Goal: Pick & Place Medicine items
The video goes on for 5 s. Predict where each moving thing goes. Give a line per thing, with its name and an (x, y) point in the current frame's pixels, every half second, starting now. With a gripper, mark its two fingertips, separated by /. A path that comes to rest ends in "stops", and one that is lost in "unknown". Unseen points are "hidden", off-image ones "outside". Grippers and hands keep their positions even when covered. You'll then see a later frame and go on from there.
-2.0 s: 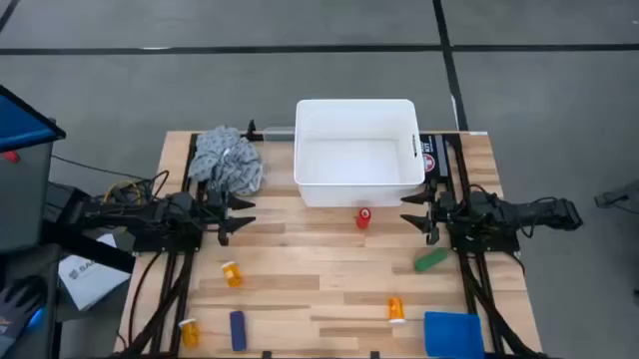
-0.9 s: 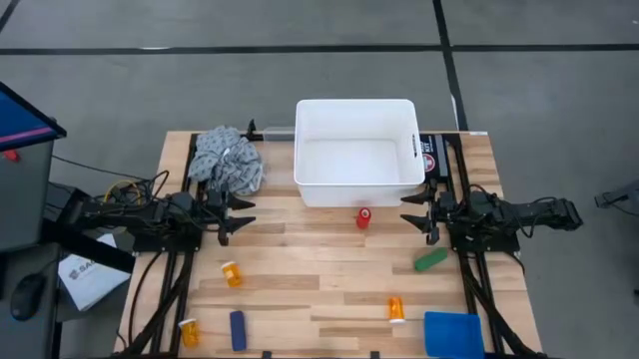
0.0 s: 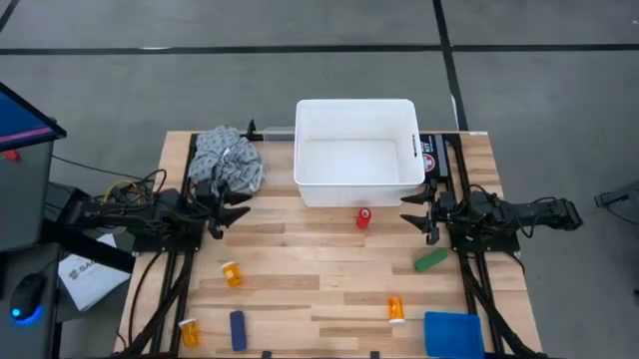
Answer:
gray patterned cloth: (227, 161) (227, 161) (227, 161) (227, 161) (227, 161) (227, 161) (227, 162) (235, 151) (248, 135) (261, 118) (327, 117)
robot's left gripper: (252, 197)/(251, 207) (247, 187)/(245, 196) (243, 185)/(239, 191) (243, 184)/(239, 191) (217, 140)/(224, 151) (215, 141)/(233, 152) (217, 151)/(234, 156) (223, 168)/(229, 170) (224, 152)/(224, 152) (239, 123)/(239, 123) (331, 124)/(331, 124)
robot's right gripper: (399, 214)/(400, 199) (399, 214)/(400, 199) (408, 204)/(408, 188) (419, 195)/(411, 188) (432, 201)/(419, 195) (434, 200)/(420, 194) (444, 194)/(430, 187) stops

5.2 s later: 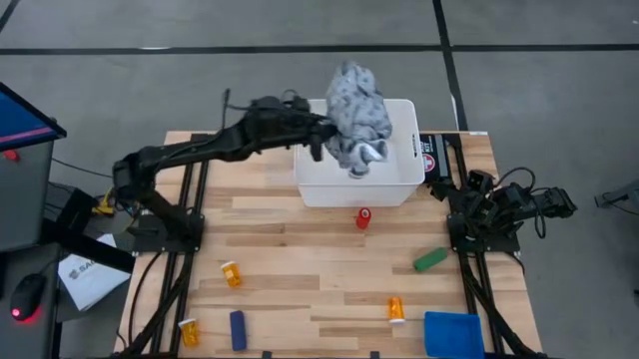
gray patterned cloth: (357, 119) (351, 138) (340, 151) (329, 166) stops
orange pill bottle: (232, 273) (232, 273) (232, 273) (232, 273) hidden hidden hidden (232, 273) (232, 272) (243, 267) (257, 260)
robot's left gripper: (342, 127)/(342, 127) (337, 142)/(337, 143) (334, 127)/(343, 135) (268, 203)/(266, 218) (217, 268)/(227, 281) (226, 284)/(243, 282) (222, 276)/(238, 274) (228, 269)/(244, 266) (227, 264)/(243, 261) (232, 263)/(244, 261) (256, 249)/(266, 245)

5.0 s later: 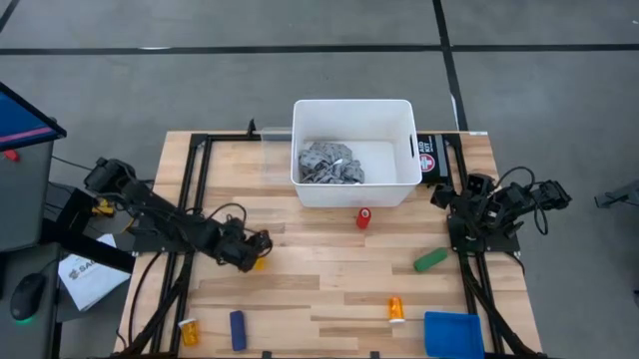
orange pill bottle: (257, 260) (284, 215) (296, 172) (304, 142) (313, 132) (312, 129) (313, 130) (315, 132) stops
robot's left gripper: (256, 249)/(266, 245) (289, 201)/(291, 197) (289, 152)/(290, 151) (306, 124)/(307, 123) (306, 114)/(306, 113) (306, 113)/(306, 111) (308, 113)/(307, 112) (311, 116)/(311, 115) (313, 118)/(312, 117) stops
robot's right gripper: (452, 200)/(435, 194) (446, 203)/(431, 192) (394, 189)/(397, 169) (338, 167)/(348, 145) (331, 152)/(346, 125) (316, 157)/(331, 128) (316, 151)/(330, 122) (310, 156)/(323, 126) (312, 154)/(322, 128) (313, 151)/(322, 130) (316, 146)/(324, 129)

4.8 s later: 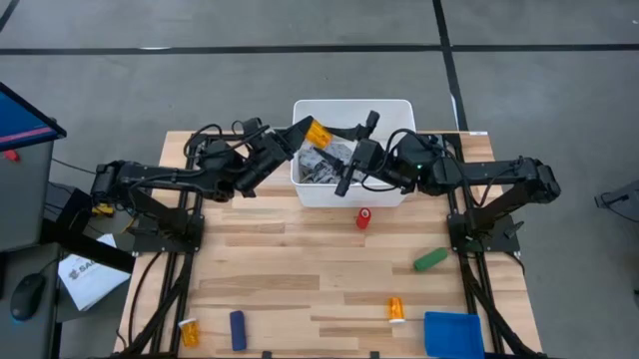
orange pill bottle: (318, 134) (318, 134) (326, 136) (344, 141) (381, 202) (421, 287) (446, 332) (456, 339) stops
robot's left gripper: (314, 119)/(312, 119) (314, 120)/(313, 120) (312, 119)/(312, 118) (292, 114)/(292, 114) (261, 112)/(261, 113) (264, 122)/(264, 123) (266, 123)/(265, 124) (267, 125)/(267, 126) (267, 125)/(267, 126) (267, 125)/(267, 127) (273, 131)/(273, 136)
robot's right gripper: (314, 148)/(322, 131) (318, 146)/(325, 130) (318, 146)/(325, 131) (337, 134)/(345, 120) (385, 217)/(389, 204) (422, 299)/(426, 287) (455, 349)/(460, 337) (466, 349)/(469, 336) (467, 346)/(469, 332) (468, 348)/(471, 330) (466, 335)/(471, 317)

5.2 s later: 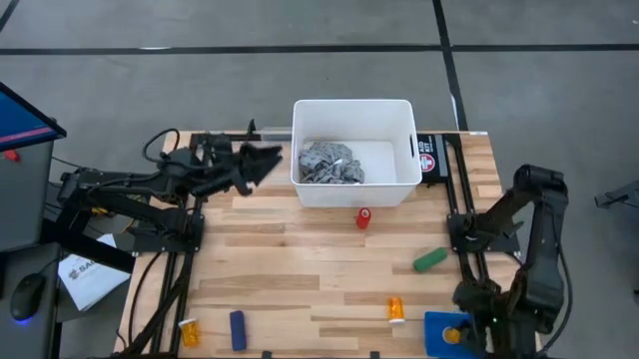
robot's left gripper: (283, 150)/(283, 159) (285, 169)/(284, 180) (281, 171)/(278, 183) (276, 169)/(273, 181) stops
robot's right gripper: (452, 327)/(458, 310) (406, 297)/(422, 293) (378, 303)/(394, 300) (383, 301)/(399, 295) (387, 302)/(402, 297) (387, 301)/(402, 296) (388, 301)/(399, 299) (392, 302)/(396, 301) (387, 300)/(400, 296) (388, 311)/(406, 310) (385, 303)/(402, 304)

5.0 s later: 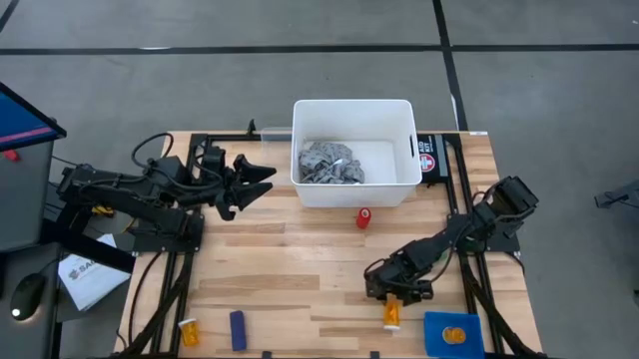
orange pill bottle: (391, 317) (392, 317) (393, 316) (394, 317) (387, 313) (395, 312) (418, 315) (442, 318) (444, 326) (442, 334) (442, 334)
robot's left gripper: (276, 171)/(273, 183) (276, 171)/(273, 183) (276, 171)/(273, 183) (276, 171)/(273, 183) (276, 171)/(273, 183) (277, 173)/(273, 186) (271, 158)/(271, 168) (287, 167)/(287, 176) (294, 174)/(293, 182) (294, 174)/(292, 183) (291, 199)/(292, 211)
robot's right gripper: (385, 303)/(402, 304) (386, 308)/(403, 309) (385, 307)/(403, 308) (389, 309)/(402, 310) (378, 304)/(389, 304) (382, 308)/(388, 301) (429, 322)/(429, 308) (438, 324)/(439, 310) (439, 326)/(440, 310) (436, 322)/(438, 305) (398, 281)/(403, 265)

